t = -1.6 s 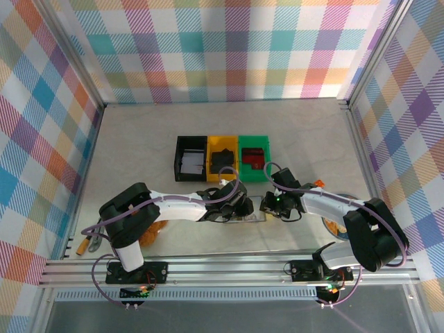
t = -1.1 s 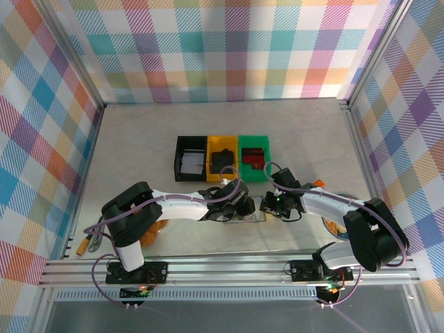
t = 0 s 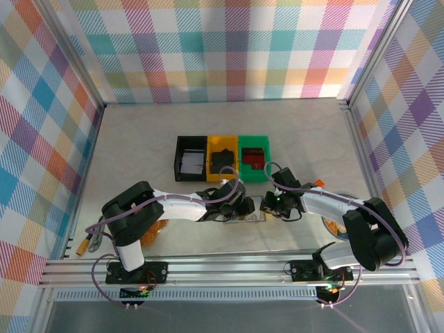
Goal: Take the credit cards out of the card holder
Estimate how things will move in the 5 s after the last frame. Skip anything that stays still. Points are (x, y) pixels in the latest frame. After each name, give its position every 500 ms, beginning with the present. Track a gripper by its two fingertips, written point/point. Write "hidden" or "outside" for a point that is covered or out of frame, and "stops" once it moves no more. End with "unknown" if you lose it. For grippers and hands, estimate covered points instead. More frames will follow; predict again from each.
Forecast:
robot's left gripper: (245, 208)/(252, 207) (246, 209)/(251, 207) (246, 208)/(250, 207) (247, 208)/(249, 207) (247, 206)/(248, 206) (248, 205)/(248, 205) (251, 205)/(251, 204) (251, 206)/(251, 206) (248, 206)/(248, 206) (245, 205)/(245, 205) (243, 205)/(243, 204)

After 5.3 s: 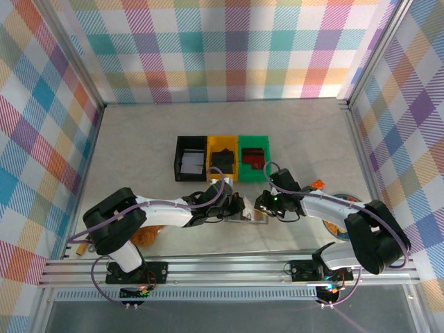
white credit card: (248, 208) (248, 210) (248, 210) (248, 207) (238, 199) (234, 195) (236, 186) (239, 173) stops
robot's left gripper: (244, 205)/(244, 205) (244, 206)/(246, 206) (246, 208)/(246, 208) (247, 207)/(247, 207) (233, 196)/(233, 196) (227, 198)/(227, 198) (231, 186)/(231, 186) (234, 175)/(234, 175) stops
robot's right gripper: (255, 208)/(259, 210) (253, 208)/(257, 210) (252, 207)/(256, 209) (255, 207)/(258, 209) (259, 208)/(262, 210) (258, 198)/(268, 201) (254, 196)/(263, 198) (252, 186)/(259, 190) (251, 178)/(257, 183) (249, 178)/(254, 183) (247, 173)/(251, 178)

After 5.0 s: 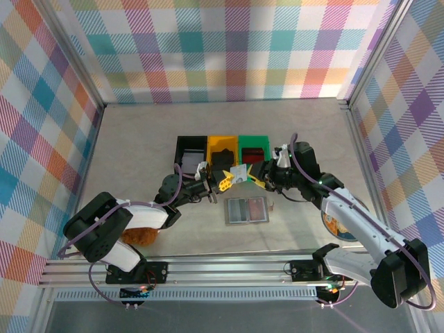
white credit card: (239, 174) (239, 176) (239, 177) (239, 177) (245, 177) (253, 175) (258, 170) (253, 165) (244, 154) (241, 160) (238, 169)
robot's left gripper: (235, 177)/(235, 177) (235, 180)/(235, 180) (234, 179)/(234, 179) (235, 180)/(235, 180) (236, 184)/(234, 177) (229, 186)/(233, 176) (211, 205)/(226, 207) (221, 200)/(235, 206) (236, 193)/(244, 211) (233, 185)/(248, 206) (229, 176)/(244, 192)
robot's right gripper: (247, 173)/(251, 178) (249, 168)/(253, 173) (247, 172)/(250, 177) (243, 173)/(245, 176) (245, 175)/(245, 175) (265, 168)/(266, 169) (264, 166)/(264, 166) (260, 160)/(261, 160) (251, 148)/(251, 148) (245, 153)/(246, 154) (243, 164)/(244, 165)

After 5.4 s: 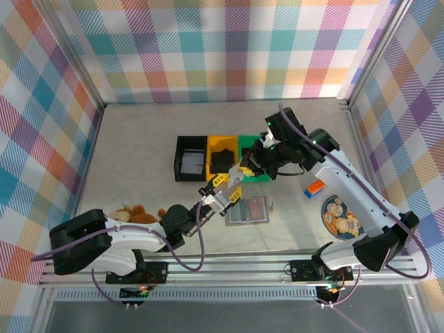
white credit card: (236, 175) (235, 180) (233, 183) (228, 178) (205, 163) (186, 156) (185, 156) (190, 157) stops
robot's left gripper: (229, 175)/(240, 186) (231, 176)/(236, 181) (229, 177)/(232, 180) (231, 180)/(231, 180) (209, 167)/(209, 167) (188, 158)/(188, 158) (187, 152)/(187, 152) (195, 158)/(195, 158) (194, 158)/(194, 158) (193, 159)/(193, 159) (196, 161)/(196, 161)
robot's right gripper: (239, 169)/(240, 170) (238, 176)/(239, 176) (237, 175)/(238, 175) (236, 171)/(241, 176) (250, 145)/(269, 163) (259, 148)/(279, 164) (262, 153)/(282, 168) (262, 155)/(282, 169) stops

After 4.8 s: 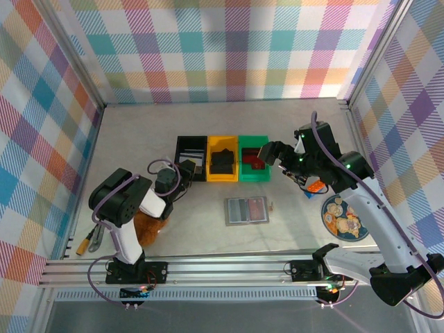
robot's left gripper: (194, 161)/(194, 161) (196, 161)/(196, 161) (196, 161)/(196, 159) (197, 162)/(197, 158) (198, 164)/(199, 159) (188, 148)/(194, 140) (194, 178)/(207, 173) (200, 197)/(212, 195) (209, 206)/(222, 206) (219, 206)/(232, 207) (225, 210)/(238, 210)
robot's right gripper: (262, 156)/(283, 170) (262, 157)/(283, 171) (261, 157)/(283, 171) (261, 157)/(282, 171) (261, 158)/(282, 172) (260, 163)/(281, 176) (256, 192)/(272, 199) (251, 202)/(266, 206) (251, 204)/(264, 207) (253, 201)/(264, 203) (253, 204)/(264, 207)

